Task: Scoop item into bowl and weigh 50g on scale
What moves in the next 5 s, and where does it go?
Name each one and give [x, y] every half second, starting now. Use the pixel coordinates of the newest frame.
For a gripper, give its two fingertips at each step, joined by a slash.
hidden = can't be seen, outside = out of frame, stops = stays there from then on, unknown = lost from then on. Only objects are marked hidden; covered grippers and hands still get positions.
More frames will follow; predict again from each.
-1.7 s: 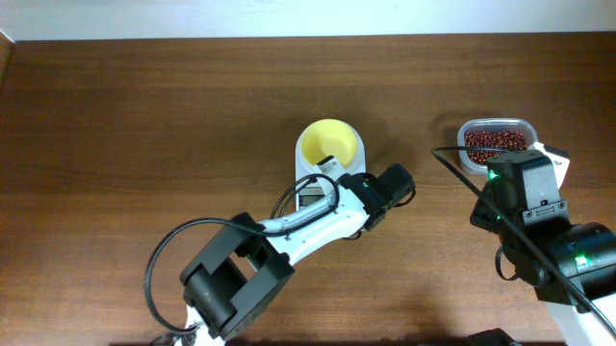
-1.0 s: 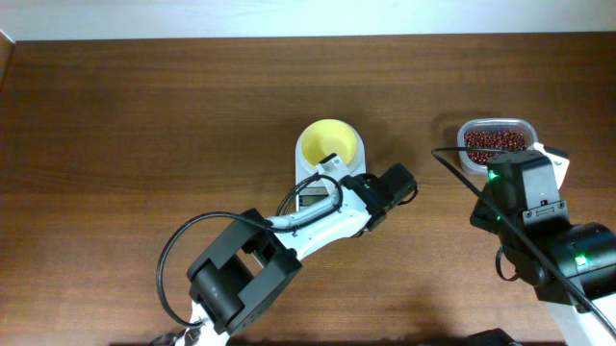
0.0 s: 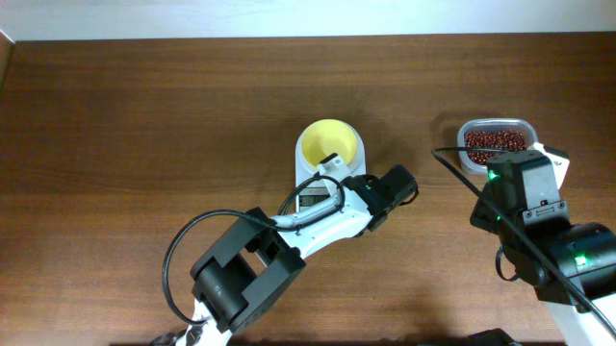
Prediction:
robot's left gripper: [340, 196]/[340, 196] [339, 196]/[339, 196] [340, 197]/[340, 197] [341, 199]/[341, 199] [335, 198]/[335, 198] [328, 194]/[328, 194] [281, 169]/[281, 169] [125, 136]/[125, 136] [31, 157]/[31, 157] [230, 130]/[230, 130] [346, 164]/[346, 164]
robot's right gripper: [506, 198]/[506, 198] [506, 198]/[506, 198] [506, 198]/[506, 198] [506, 198]/[506, 199] [506, 198]/[506, 199] [506, 198]/[506, 198] [506, 198]/[506, 198] [507, 202]/[507, 202] [512, 213]/[512, 213] [512, 211]/[512, 211] [515, 209]/[515, 209]

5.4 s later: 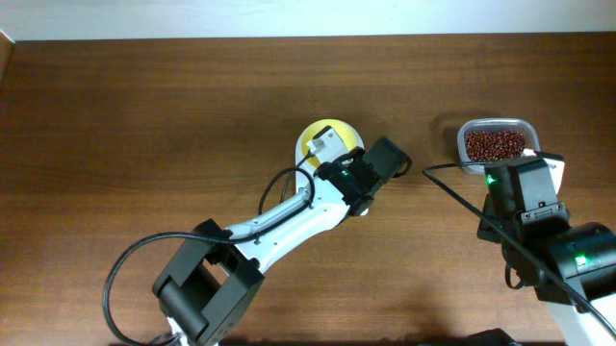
robot's left gripper: [347, 167]/[347, 167] [361, 181]/[361, 181] [362, 203]/[362, 203] [344, 207]/[344, 207] [337, 196]/[337, 196] stops

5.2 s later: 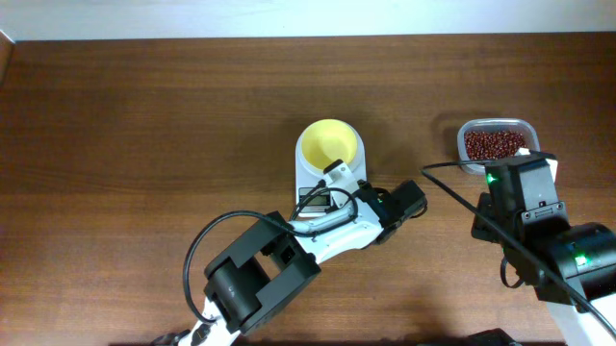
robot's left gripper: [339, 195]/[339, 195] [339, 199]/[339, 199] [339, 199]/[339, 199] [336, 202]/[336, 202] [323, 192]/[323, 192] [303, 167]/[318, 169] [287, 149]/[321, 185] [285, 161]/[315, 200] [268, 157]/[303, 195] stops
robot's right gripper: [505, 208]/[505, 208] [505, 207]/[505, 208] [505, 208]/[505, 208] [505, 208]/[505, 208] [505, 207]/[505, 207] [505, 206]/[505, 206] [505, 206]/[505, 206] [505, 205]/[505, 205] [498, 203]/[499, 203] [495, 175]/[496, 175] [537, 139]/[537, 139]

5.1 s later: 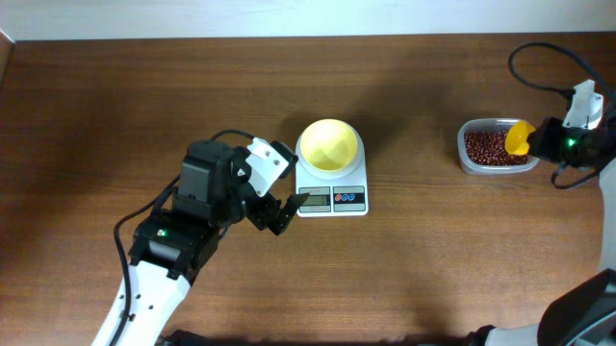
yellow measuring scoop: [523, 138] [521, 144] [513, 149] [507, 150] [502, 149] [497, 147] [493, 147] [492, 147] [494, 148] [500, 150] [513, 153]
robot's right gripper: [530, 138]/[530, 138] [528, 143]/[528, 143] [519, 154]/[519, 154] [510, 156]/[510, 156] [503, 151]/[503, 151] [498, 152]/[498, 152] [492, 153]/[492, 153] [489, 152]/[489, 152] [496, 155]/[496, 155] [510, 158]/[510, 158] [524, 161]/[524, 162]

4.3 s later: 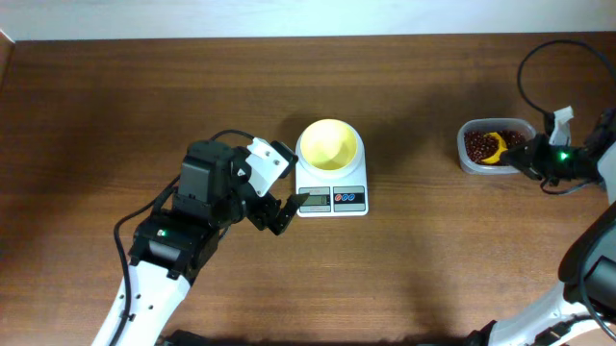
yellow measuring scoop: [495, 149] [508, 152] [511, 151] [516, 145] [516, 139] [515, 135] [514, 131] [477, 122] [446, 117] [414, 116] [389, 121]
robot's right gripper: [503, 156]/[503, 156] [523, 161]/[523, 162] [522, 159]/[522, 159] [530, 156]/[530, 156] [529, 149]/[529, 149] [528, 146]/[528, 146] [526, 143]/[526, 143] [490, 134]/[490, 134] [455, 128]/[455, 128] [435, 127]/[435, 127] [404, 131]/[404, 131]

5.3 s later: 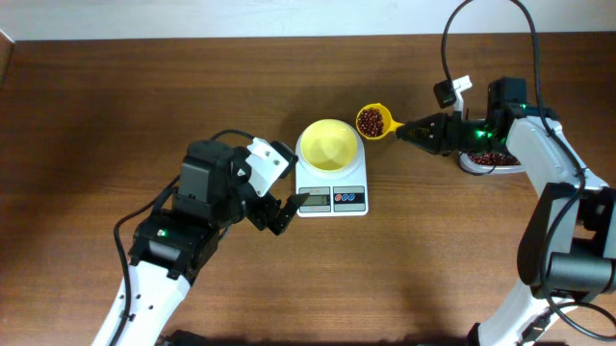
yellow measuring scoop: [377, 123] [360, 119] [343, 129] [342, 125] [343, 120] [337, 124] [338, 124] [339, 124] [340, 125] [340, 129] [340, 131]
robot's right gripper: [397, 132]/[397, 132] [380, 125]/[380, 125] [359, 136]/[359, 136] [359, 137]/[359, 137] [356, 129]/[357, 129] [353, 131]/[353, 131] [354, 132]/[354, 132] [355, 131]/[355, 131] stops

